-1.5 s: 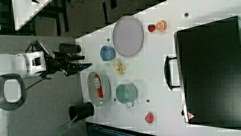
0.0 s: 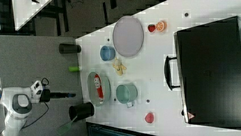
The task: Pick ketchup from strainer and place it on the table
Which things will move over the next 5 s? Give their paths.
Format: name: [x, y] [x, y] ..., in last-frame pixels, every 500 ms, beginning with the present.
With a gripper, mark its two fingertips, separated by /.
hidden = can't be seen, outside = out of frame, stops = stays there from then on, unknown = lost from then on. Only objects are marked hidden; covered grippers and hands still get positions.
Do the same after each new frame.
red ketchup bottle: [99, 88] [99, 88] [99, 88] [98, 88] [89, 87] [81, 87] [79, 79] [83, 73] [102, 73] [120, 73] [136, 73]
black two-finger gripper: [76, 95]/[69, 95] [87, 92]/[81, 93] [96, 90]/[90, 91] [102, 89]/[96, 89] [94, 89]/[87, 89] [87, 89]/[79, 90] [86, 81]/[77, 82] [91, 75]/[82, 76] [109, 75]/[100, 76] [127, 76]/[119, 77] [142, 77]/[135, 78]

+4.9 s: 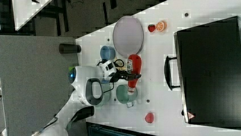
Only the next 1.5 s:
red ketchup bottle: [134, 73] [144, 75] stops
black two-finger gripper: [141, 76]/[133, 77] [145, 79]/[138, 79] [126, 69]/[116, 65] [111, 62]/[100, 54]

